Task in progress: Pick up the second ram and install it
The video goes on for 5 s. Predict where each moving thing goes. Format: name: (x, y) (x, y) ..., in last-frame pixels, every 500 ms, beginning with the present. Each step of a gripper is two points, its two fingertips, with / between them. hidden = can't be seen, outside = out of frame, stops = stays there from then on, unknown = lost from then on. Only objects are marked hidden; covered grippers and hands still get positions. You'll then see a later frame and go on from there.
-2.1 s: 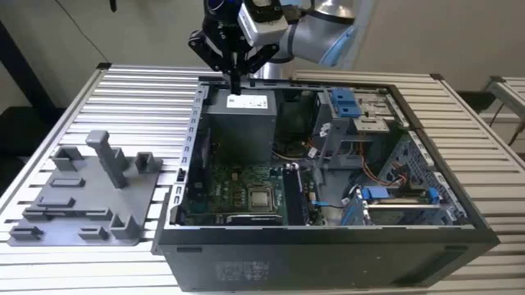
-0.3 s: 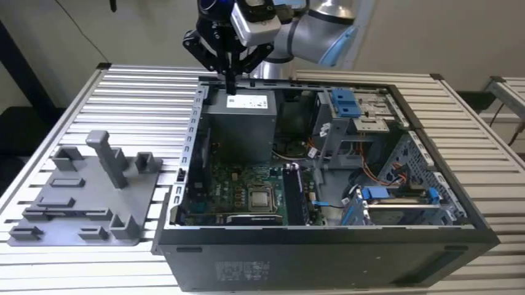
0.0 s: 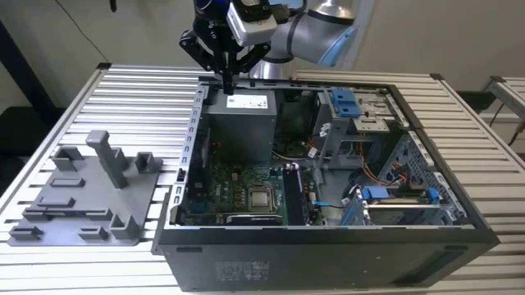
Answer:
gripper: (228, 91)/(228, 91) (223, 91)/(223, 91) (218, 91)/(217, 91) (213, 91)/(212, 91) (207, 91)/(207, 91) (199, 91)/(199, 91) (190, 91)/(190, 91) (182, 91)/(181, 91) (172, 91)/(172, 91) (162, 91)/(162, 91) (151, 91)/(150, 91)

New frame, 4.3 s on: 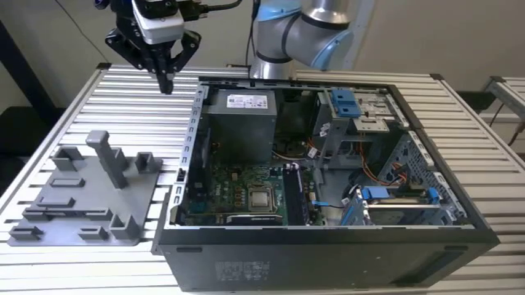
gripper: (166, 91)/(166, 91) (155, 91)/(155, 91) (144, 91)/(144, 91) (133, 91)/(133, 91) (121, 91)/(120, 91) (107, 91)/(106, 91) (93, 91)/(93, 91) (80, 91)/(80, 91) (67, 91)/(67, 91) (56, 91)/(55, 91) (53, 91)/(52, 91)

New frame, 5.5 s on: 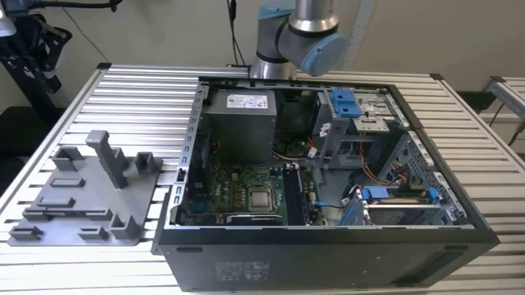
gripper: (52, 91)/(52, 91) (52, 91)/(52, 91) (50, 95)/(49, 95) (42, 103)/(42, 103) (31, 113)/(30, 113) (21, 123)/(20, 123) (13, 132)/(13, 132) stops

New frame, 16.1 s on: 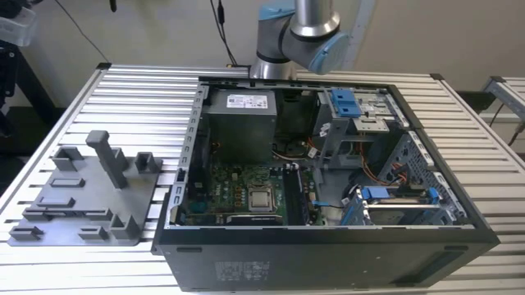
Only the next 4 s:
gripper: (6, 136)/(5, 136) (5, 136)/(5, 136) (5, 136)/(4, 136) (4, 136)/(4, 136) (4, 136)/(4, 137) (4, 136)/(4, 137) (10, 130)/outside (12, 126)/outside (12, 126)/outside

